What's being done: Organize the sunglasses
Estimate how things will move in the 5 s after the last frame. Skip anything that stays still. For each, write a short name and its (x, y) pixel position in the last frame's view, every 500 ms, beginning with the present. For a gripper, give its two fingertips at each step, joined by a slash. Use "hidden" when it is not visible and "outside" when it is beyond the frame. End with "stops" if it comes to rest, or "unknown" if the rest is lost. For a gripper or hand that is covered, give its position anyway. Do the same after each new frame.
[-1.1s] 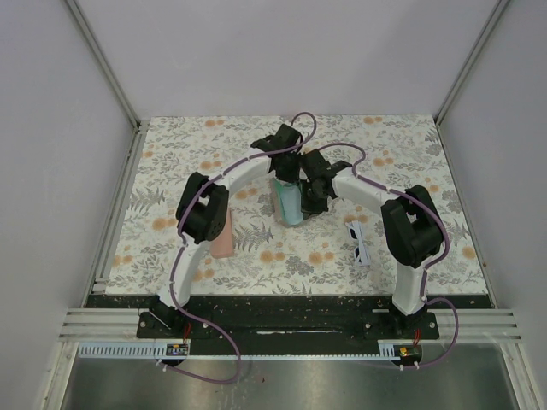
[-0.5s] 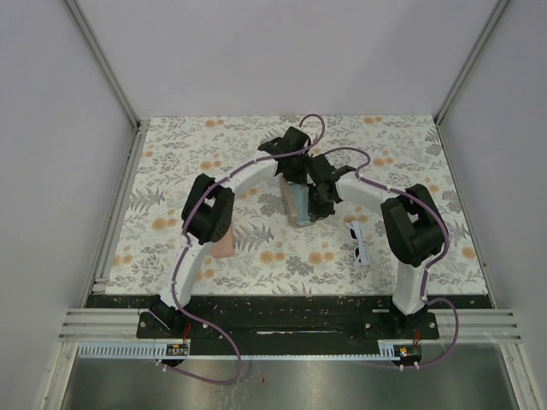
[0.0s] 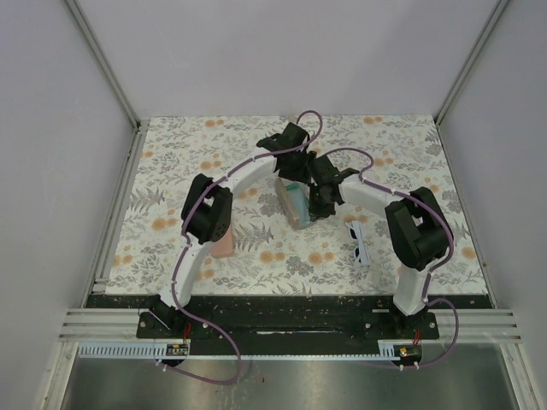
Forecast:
grey glasses case with teal lining: (295, 203) (300, 209) (305, 215) (309, 218) (309, 217) (309, 217) (311, 216) (316, 216) stops
white sunglasses: (359, 243) (359, 243) (359, 243) (359, 243) (359, 243) (359, 243) (359, 243) (359, 243) (358, 244) (353, 242) (347, 224)
robot's left gripper: (295, 180)/(310, 183) (295, 162)/(315, 164) (276, 199)/(296, 190) (291, 203)/(304, 192) (294, 211)/(304, 201) (297, 213)/(304, 204) (297, 212)/(302, 207) (300, 213)/(306, 207) (303, 209)/(309, 205) stops
robot's right gripper: (312, 219)/(313, 219) (313, 230)/(313, 230) (315, 236)/(316, 236) (316, 238)/(316, 238) (315, 237)/(316, 238) (314, 237)/(318, 237) (317, 225)/(328, 227) (344, 226)/(360, 229) (351, 233)/(363, 235) (357, 233)/(358, 233) (350, 206)/(352, 207)

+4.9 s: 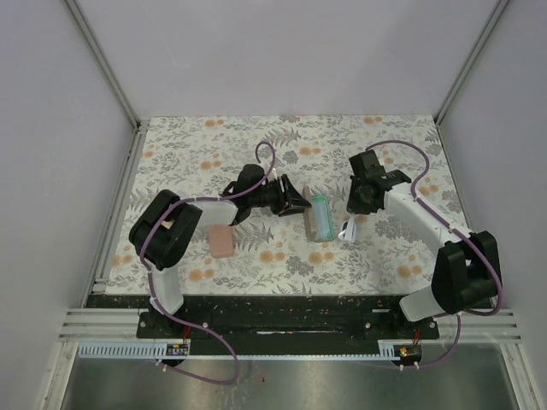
white sunglasses: (350, 225) (332, 218) (323, 215) (322, 217) (322, 219) (322, 220) (322, 220) (322, 220) hidden hidden hidden
robot's left gripper: (305, 209)/(311, 205) (305, 207)/(311, 203) (305, 206)/(311, 202) (306, 206)/(311, 202) (305, 207)/(309, 205) (304, 208)/(308, 205) (313, 201)/(315, 199) (319, 201)/(322, 199) (331, 201)/(332, 200) (326, 206)/(328, 205) (283, 193)/(294, 191)
robot's right gripper: (353, 211)/(354, 211) (332, 206)/(333, 206) (322, 210)/(323, 210) (317, 213)/(327, 213) (333, 200)/(337, 201) (337, 220)/(337, 220) (332, 221)/(332, 221) (332, 221)/(332, 221) (331, 221)/(331, 221) (331, 221)/(331, 221) (336, 204)/(353, 209)

